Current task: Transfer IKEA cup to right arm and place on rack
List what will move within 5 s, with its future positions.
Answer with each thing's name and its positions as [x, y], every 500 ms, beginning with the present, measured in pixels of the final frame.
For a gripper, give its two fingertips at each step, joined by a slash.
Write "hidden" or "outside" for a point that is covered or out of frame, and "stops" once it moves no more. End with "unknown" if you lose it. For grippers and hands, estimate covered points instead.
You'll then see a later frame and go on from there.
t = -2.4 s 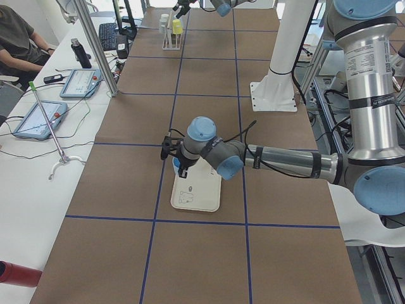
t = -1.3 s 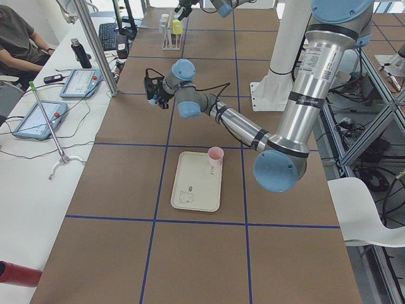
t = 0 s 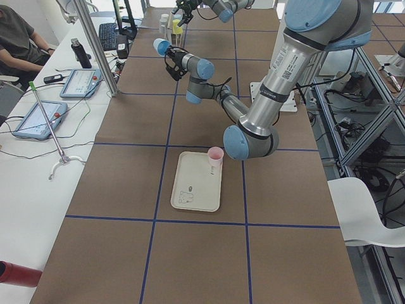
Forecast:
light blue cup: [161, 46] [160, 42] [158, 39] [162, 36] [165, 34] [169, 32] [171, 31] [172, 31] [173, 31] [173, 31] [169, 26]
robot's left gripper: [167, 52]/[167, 52] [162, 50]/[162, 50] [164, 44]/[164, 44] [169, 41]/[168, 41] [170, 40]/[170, 39] [173, 38]/[173, 37] [176, 36]/[176, 36] [177, 36]/[177, 35] [178, 35]/[178, 35] [179, 36]/[178, 35] [183, 41]/[175, 33]
robot's right gripper: [173, 15]/[179, 27] [171, 23]/[177, 36] [170, 25]/[176, 37] [168, 24]/[174, 36] [166, 24]/[173, 36] [166, 24]/[173, 36] [166, 24]/[173, 36] [166, 24]/[173, 36] [166, 24]/[173, 36] [166, 27]/[171, 36] [164, 22]/[169, 31]

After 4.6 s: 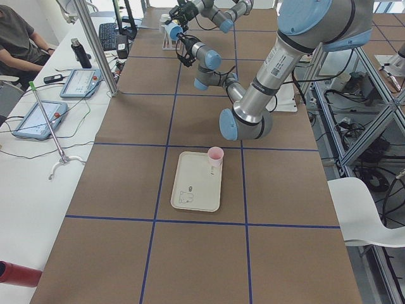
light blue cup: [173, 31] [168, 24] [163, 19] [156, 17] [150, 14] [149, 14] [152, 15] [156, 17] [158, 19] [160, 23] [162, 26]
robot's left gripper: [179, 36]/[178, 35] [184, 42]/[175, 32] [183, 43]/[175, 32] [175, 50]/[171, 35] [170, 72]/[168, 55] [171, 107]/[173, 89] [173, 126]/[177, 109] stops
robot's right gripper: [166, 27]/[171, 35] [163, 20]/[167, 29] [156, 15]/[160, 24] [148, 13]/[152, 18] [142, 10]/[146, 11] [141, 12]/[144, 10] [146, 13]/[148, 8] [150, 19]/[153, 14] [154, 21]/[156, 16] [155, 25]/[157, 19] [156, 25]/[158, 20]

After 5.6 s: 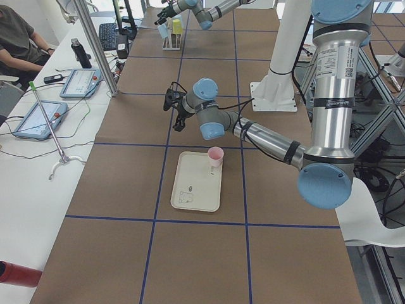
pink cup: [216, 156] [216, 156] [216, 156] [216, 156] [216, 156] [216, 156] [216, 156] [216, 156] [216, 156] [215, 154] [203, 148]
robot's left gripper: [174, 127]/[178, 110] [175, 126]/[179, 109] [174, 134]/[179, 117] [185, 156]/[190, 140] [202, 162]/[206, 146] [212, 162]/[215, 146] [212, 166]/[215, 150] [212, 170]/[215, 154] [213, 166]/[215, 153] [214, 161]/[215, 159] [213, 157]/[213, 157]
robot's right gripper: [156, 25]/[158, 18] [154, 20]/[157, 13] [160, 11]/[162, 7] [167, 6]/[170, 7] [168, 8]/[172, 11] stops

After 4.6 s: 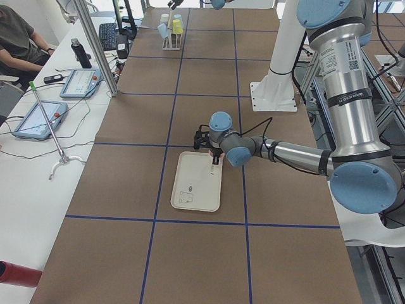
pink cup: [215, 154] [199, 146] [183, 139] [171, 121] [160, 103] [156, 86] [160, 69] [164, 52] [167, 39] [170, 33] [173, 30]
robot's left gripper: [217, 159]/[217, 159] [207, 156]/[207, 156] [180, 140]/[180, 140] [166, 118]/[166, 118] [161, 104]/[161, 104] [157, 92]/[157, 92] [164, 74]/[163, 74] [172, 53]/[172, 52] [173, 45]/[172, 44] [176, 38]/[176, 38] [180, 35]/[180, 35]
robot's right gripper: [169, 8]/[172, 11] [169, 8]/[172, 10] [172, 7]/[175, 11] [173, 6]/[176, 11] [172, 5]/[176, 11] [173, 6]/[176, 12] [175, 14]/[179, 21] [175, 14]/[180, 25] [178, 17]/[183, 30] stops

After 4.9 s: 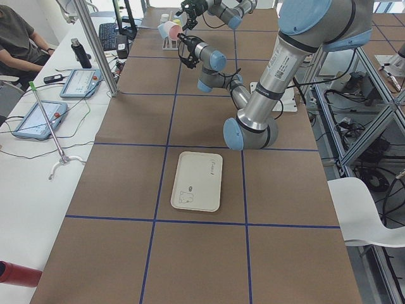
pink cup: [173, 30] [175, 28] [178, 27] [179, 26] [180, 25] [180, 23] [175, 20] [165, 18] [161, 14] [165, 13] [170, 12]
robot's left gripper: [179, 35]/[179, 35] [182, 32]/[182, 32] [184, 32]/[183, 31] [185, 31]/[185, 31] [186, 30]/[186, 30] [189, 32]/[185, 28] [193, 35]/[183, 26] [191, 37]/[182, 26] [187, 47]/[180, 33] [183, 56]/[178, 39] [181, 67]/[178, 50]
robot's right gripper: [177, 17]/[181, 31] [176, 18]/[180, 32] [175, 19]/[180, 33] [175, 20]/[180, 33] [175, 20]/[179, 33] [173, 21]/[177, 31] [168, 15]/[172, 26] [159, 13]/[162, 22] [156, 12]/[159, 15] [158, 8]/[162, 7] [166, 10]/[170, 6]

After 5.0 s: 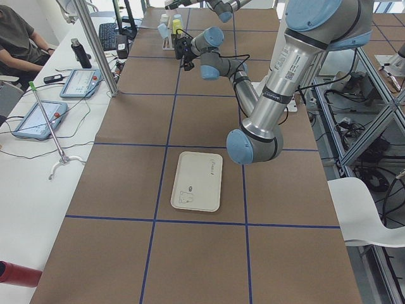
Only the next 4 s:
pink cup: [171, 12] [173, 14] [174, 16] [175, 17] [175, 18] [175, 20] [176, 23] [176, 27] [177, 30]
robot's left gripper: [181, 68]/[178, 51] [183, 73]/[180, 56] stops
robot's right gripper: [167, 11]/[170, 7] [173, 16]/[176, 11] [174, 19]/[177, 13] [172, 22]/[175, 16] [172, 23]/[174, 17] [171, 25]/[174, 18] [171, 25]/[173, 19] [171, 25]/[174, 17] [170, 23]/[173, 15]

